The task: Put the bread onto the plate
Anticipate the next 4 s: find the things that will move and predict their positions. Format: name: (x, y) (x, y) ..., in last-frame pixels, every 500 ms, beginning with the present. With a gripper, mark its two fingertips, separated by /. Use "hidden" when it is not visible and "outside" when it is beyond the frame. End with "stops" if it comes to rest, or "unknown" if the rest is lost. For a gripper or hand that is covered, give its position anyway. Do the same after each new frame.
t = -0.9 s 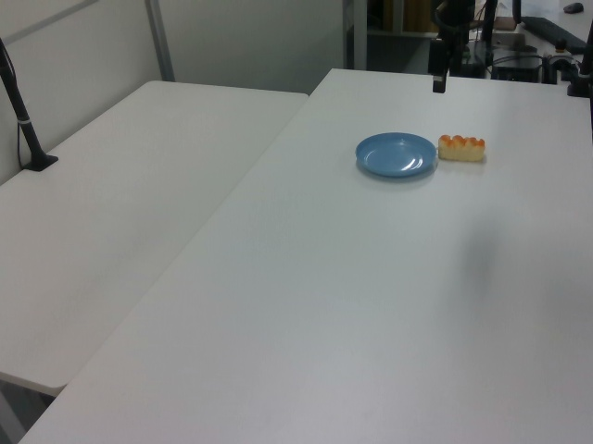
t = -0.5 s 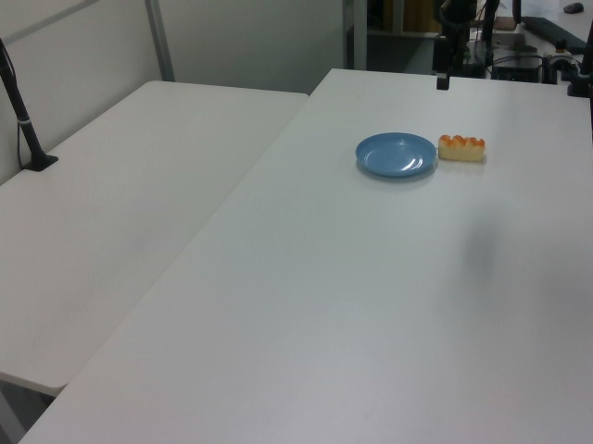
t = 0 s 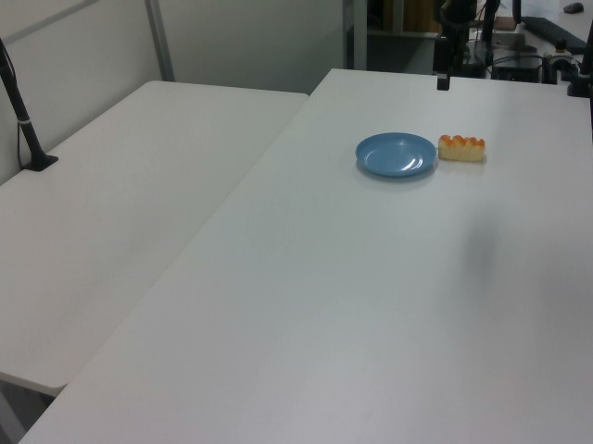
bread with orange top: (461, 149) (461, 149) (461, 149) (461, 149) (461, 145) (441, 117) (405, 138) (396, 149) (395, 151)
gripper: (455, 70)/(443, 89) (470, 68)/(463, 85) (490, 103)/(484, 122) (475, 137)/(470, 157) (470, 149)/(469, 156) (458, 113)/(456, 118) (409, 141)/(406, 148) (404, 143)/(396, 161) (405, 93)/(393, 112)

